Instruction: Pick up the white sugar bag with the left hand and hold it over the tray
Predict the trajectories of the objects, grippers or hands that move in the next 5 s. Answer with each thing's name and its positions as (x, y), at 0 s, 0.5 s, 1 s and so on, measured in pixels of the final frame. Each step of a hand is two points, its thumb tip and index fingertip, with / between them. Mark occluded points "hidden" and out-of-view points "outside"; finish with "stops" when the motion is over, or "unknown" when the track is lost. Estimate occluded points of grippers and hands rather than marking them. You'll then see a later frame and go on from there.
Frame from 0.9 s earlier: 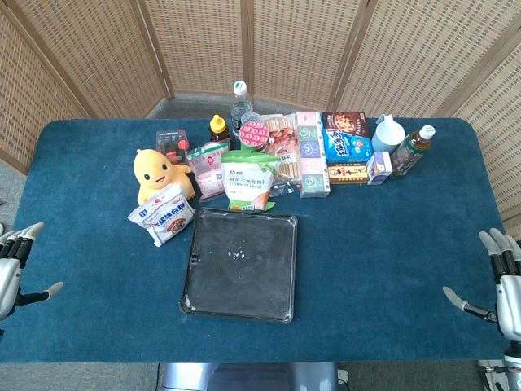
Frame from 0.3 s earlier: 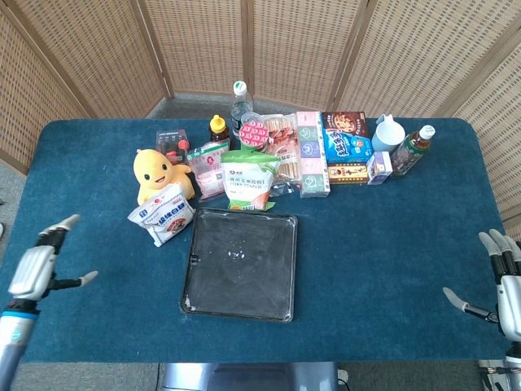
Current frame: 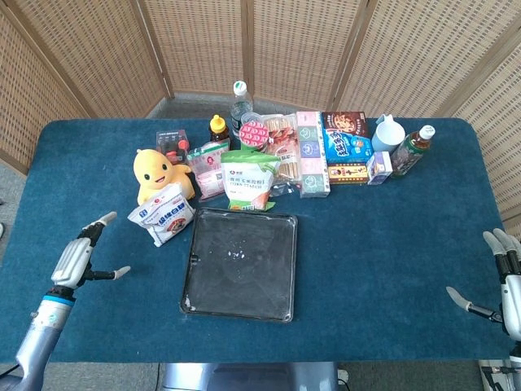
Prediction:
white sugar bag: (164, 214) (164, 214) (164, 214) (164, 214) (164, 214) (164, 214) (164, 211) (166, 213) (160, 218) (165, 222) (173, 228)
left robot hand: (130, 267)/(116, 213) (149, 261)/(133, 210) (159, 255)/(140, 211) (167, 245)/(145, 214) (169, 241)/(148, 215) (166, 238)/(148, 216) (164, 233)/(148, 214) (158, 232)/(149, 209) (143, 230)/(142, 208) (140, 229)/(144, 211) (148, 230)/(157, 217)

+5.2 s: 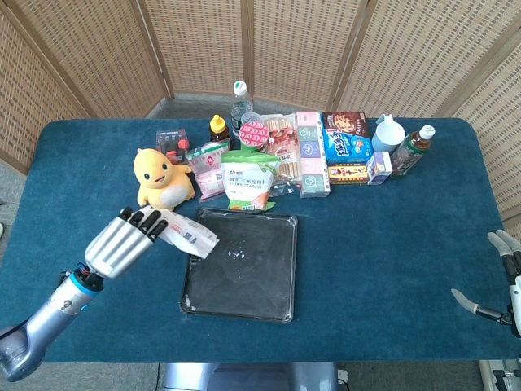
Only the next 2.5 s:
white sugar bag: (177, 231) (183, 239) (182, 242) (173, 237) (159, 226) (150, 222)
left robot hand: (155, 231)/(165, 221) (173, 241)/(188, 235) (174, 244)/(189, 239) (159, 238)/(171, 229) (137, 228)/(144, 211) (132, 226)/(134, 207)
right robot hand: (452, 289)/(488, 233) (453, 289)/(490, 233) (454, 289)/(491, 233) (452, 290)/(488, 234) (447, 290)/(481, 235) (444, 290)/(477, 235)

